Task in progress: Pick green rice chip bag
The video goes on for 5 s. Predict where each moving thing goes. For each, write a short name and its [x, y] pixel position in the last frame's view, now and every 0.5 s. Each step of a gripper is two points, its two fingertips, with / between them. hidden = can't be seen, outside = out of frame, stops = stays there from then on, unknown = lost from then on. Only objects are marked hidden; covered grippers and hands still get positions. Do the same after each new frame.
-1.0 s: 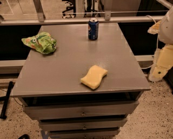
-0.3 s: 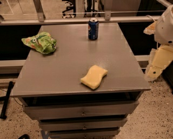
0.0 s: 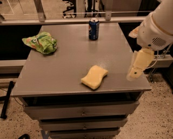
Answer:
green rice chip bag: [41, 43] [41, 43] [41, 43] [41, 43] [41, 43] [41, 43] [41, 43] [41, 42] [41, 40] [41, 40] [43, 37]
robot gripper with yellow fingers: [130, 79]/[129, 35] [101, 71]/[106, 31] [88, 68]/[95, 31] [78, 64]/[87, 31] [58, 56]/[71, 29] [47, 51]/[59, 30] [41, 50]/[53, 31] [39, 52]/[49, 34] [38, 50]/[46, 37] [39, 49]/[45, 39] [43, 45]/[48, 35]

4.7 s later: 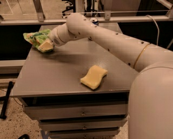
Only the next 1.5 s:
green rice chip bag: [40, 40] [44, 35] [51, 31] [58, 29]
robot gripper with yellow fingers: [39, 49]/[45, 39] [45, 43]/[50, 34] [55, 40]/[60, 30] [64, 38]/[67, 27]

